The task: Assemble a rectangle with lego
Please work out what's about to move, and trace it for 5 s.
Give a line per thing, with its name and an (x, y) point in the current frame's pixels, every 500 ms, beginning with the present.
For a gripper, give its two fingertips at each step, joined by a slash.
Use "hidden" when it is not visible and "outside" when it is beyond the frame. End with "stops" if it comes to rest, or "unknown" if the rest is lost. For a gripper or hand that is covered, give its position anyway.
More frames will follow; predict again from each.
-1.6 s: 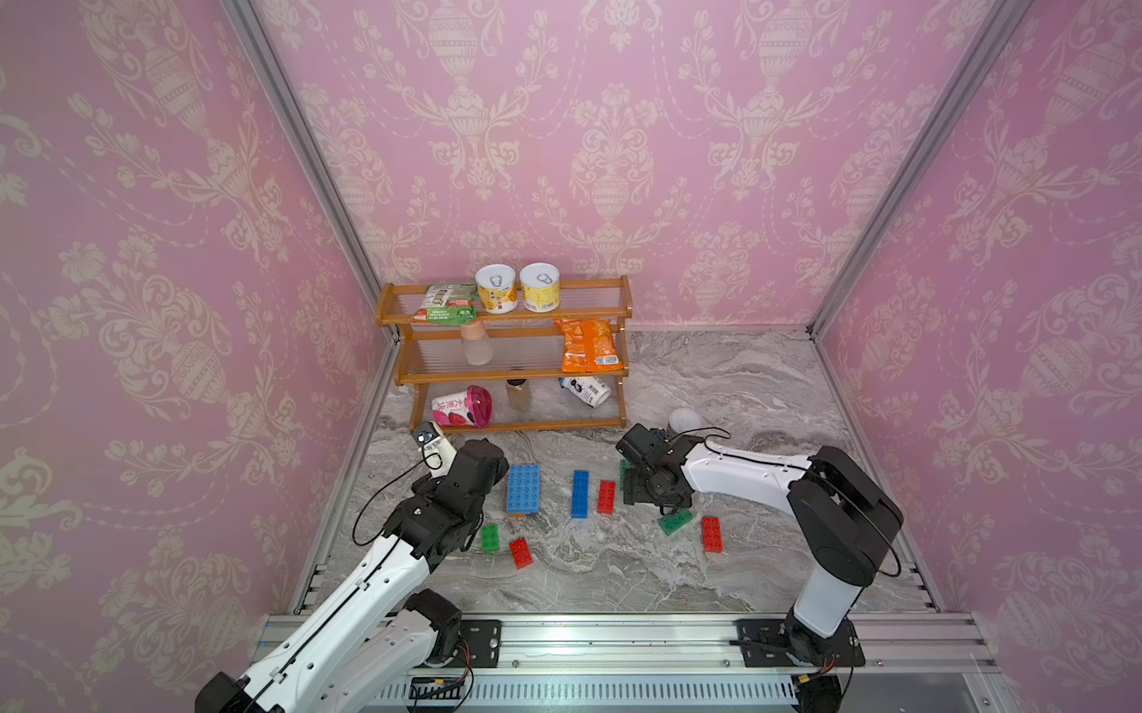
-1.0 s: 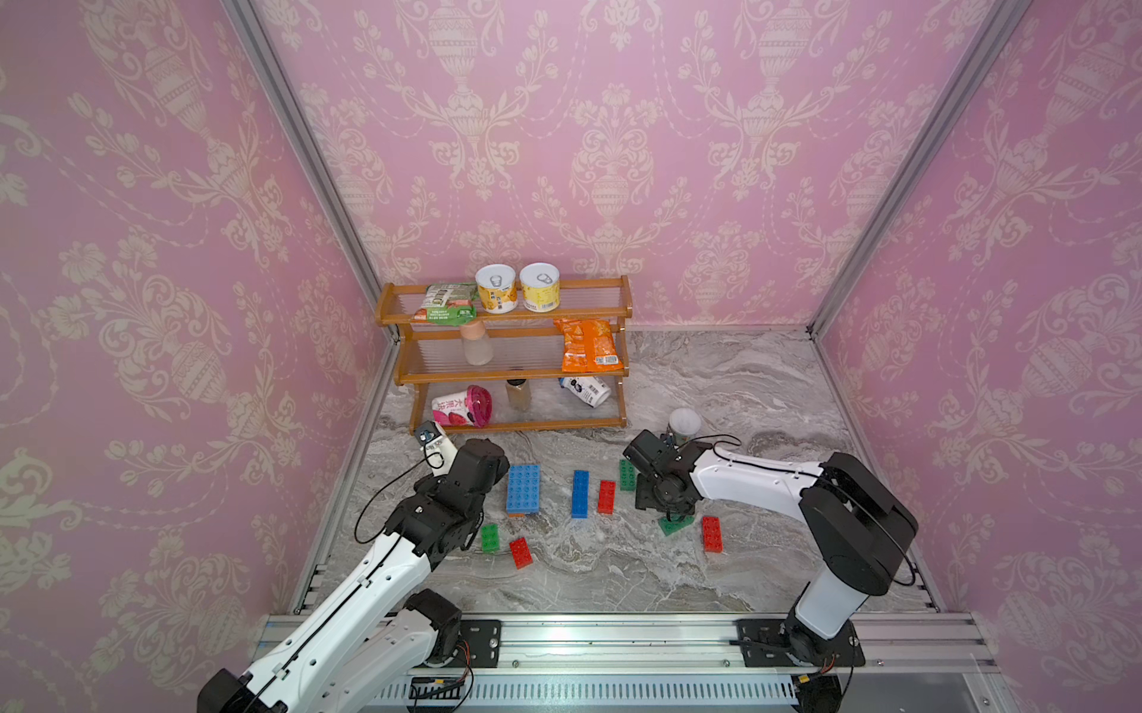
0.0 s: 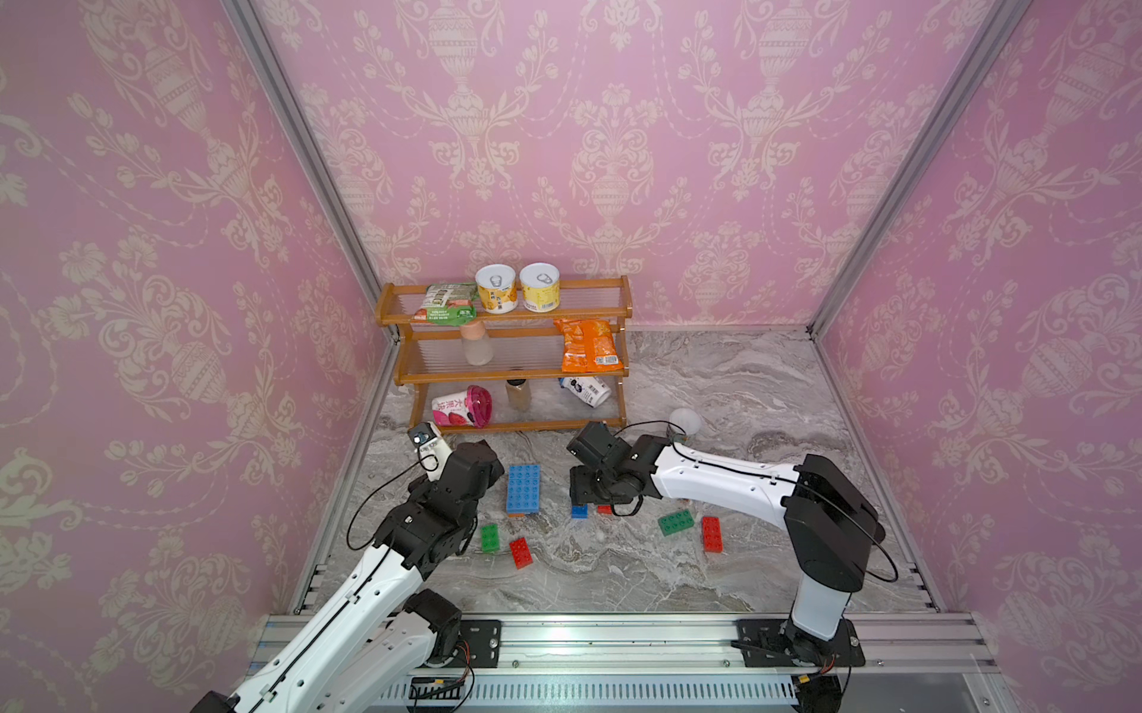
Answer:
red lego brick: (607, 497) (613, 497) (620, 496) (626, 496) stops

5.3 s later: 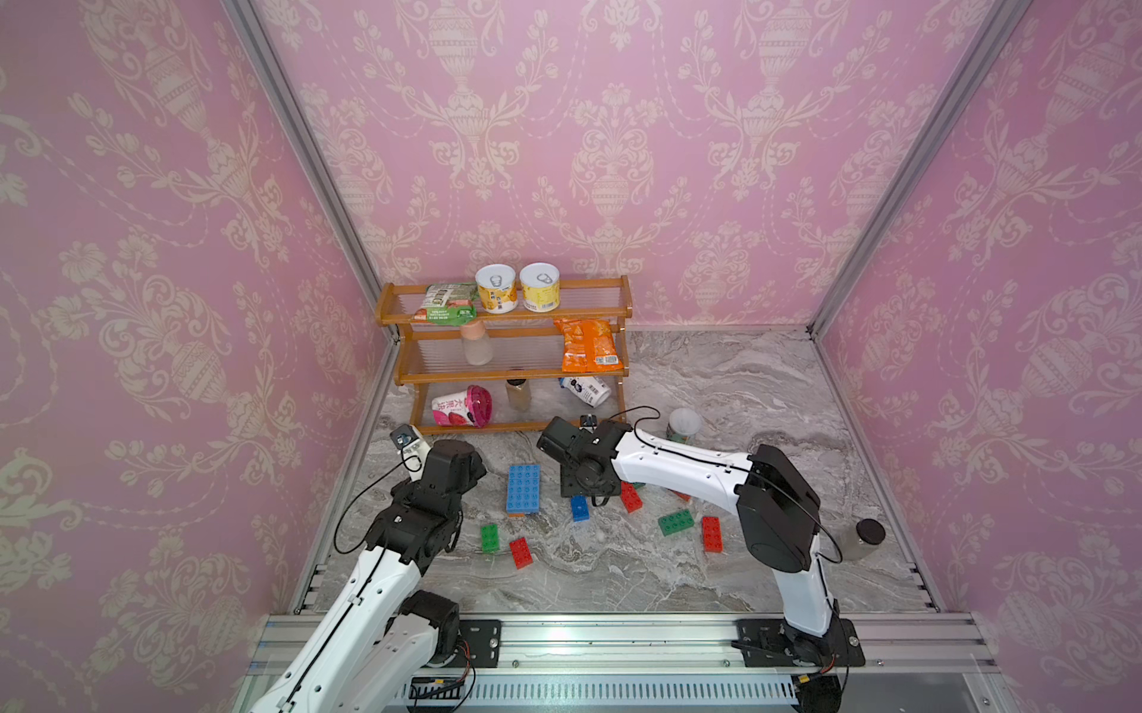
robot's left gripper: (417, 479)/(462, 450) (449, 480)/(491, 456) (490, 481)/(528, 463) (493, 477)/(536, 459) (543, 489)/(582, 483) (558, 503)/(597, 499) (564, 507)/(603, 506) (571, 501)/(609, 503) (572, 501)/(610, 502) (562, 489)/(599, 491) (571, 487)/(600, 490)
robot's right gripper: (571, 484)/(602, 484) (613, 524)/(644, 521) (615, 544)/(661, 540) (652, 476)/(702, 473) (706, 447)/(759, 442) (711, 451)/(763, 453) (696, 459)/(746, 460) (701, 461)/(751, 466) (697, 463)/(746, 470) (691, 477)/(731, 486) (689, 478)/(726, 490)

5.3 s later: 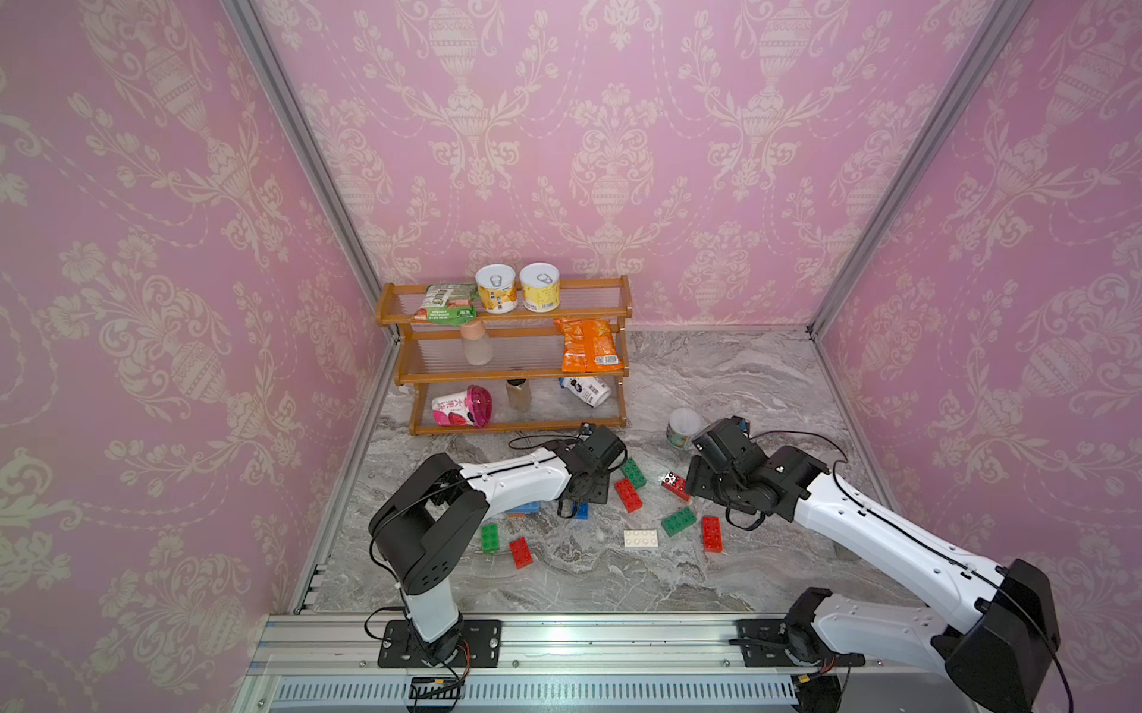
robot's left gripper: (573, 485)/(599, 489) (564, 490)/(595, 494) (540, 455)/(588, 453) (485, 463)/(535, 450) (481, 465)/(530, 450) (480, 469)/(529, 454) (480, 468)/(528, 453) (475, 469)/(522, 452) (454, 477)/(499, 455) stops
robot's right gripper: (689, 478)/(726, 490) (690, 481)/(727, 492) (645, 525)/(684, 533) (625, 547)/(664, 552) (625, 542)/(662, 546) (620, 539)/(655, 543) (624, 540)/(655, 544) (592, 503)/(623, 507) (576, 491)/(607, 493) stops

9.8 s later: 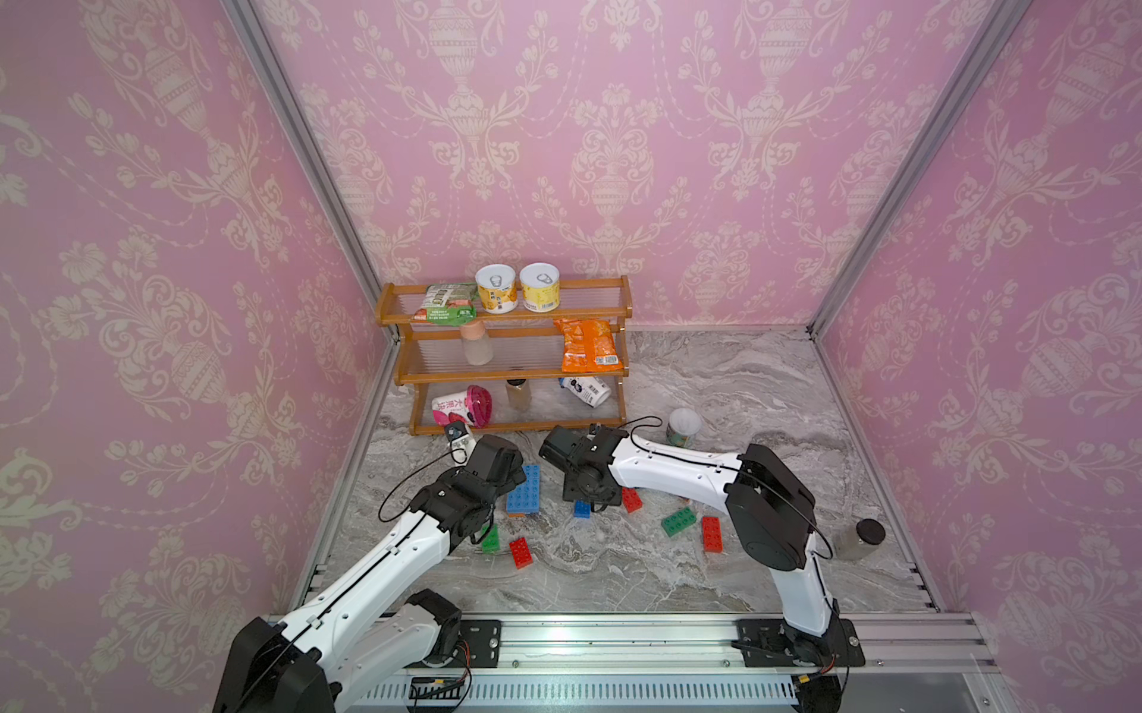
robot's right gripper: (577, 491)/(606, 494) (577, 492)/(607, 495) (578, 492)/(608, 491) (583, 495)/(612, 494) (582, 496)/(612, 494) (581, 506)/(620, 501) (618, 486)/(657, 487) (654, 512)/(699, 510) (655, 516)/(700, 506) (661, 525)/(701, 515) (665, 520)/(700, 519)

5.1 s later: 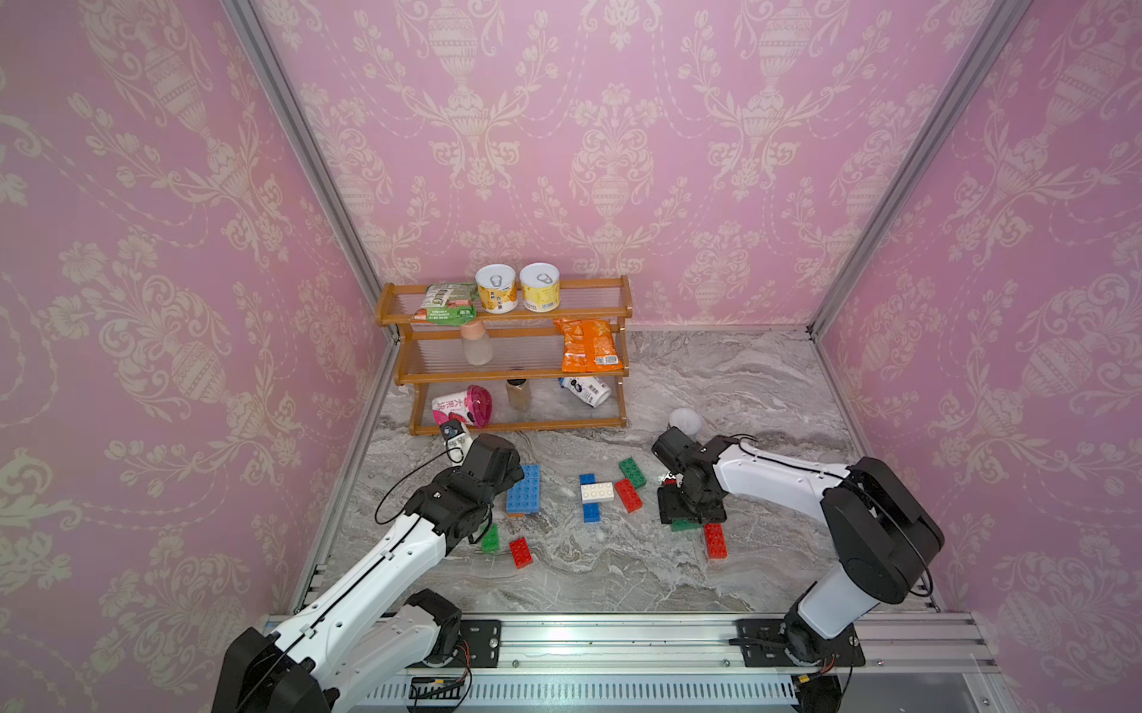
dark green lego brick: (687, 520) (680, 519) (620, 468) (604, 464) (599, 471) stops
robot's right gripper: (665, 520)/(700, 519) (661, 518)/(691, 517) (597, 453)/(627, 453) (580, 469)/(608, 465) (578, 473)/(606, 468) (578, 475)/(606, 471) stops

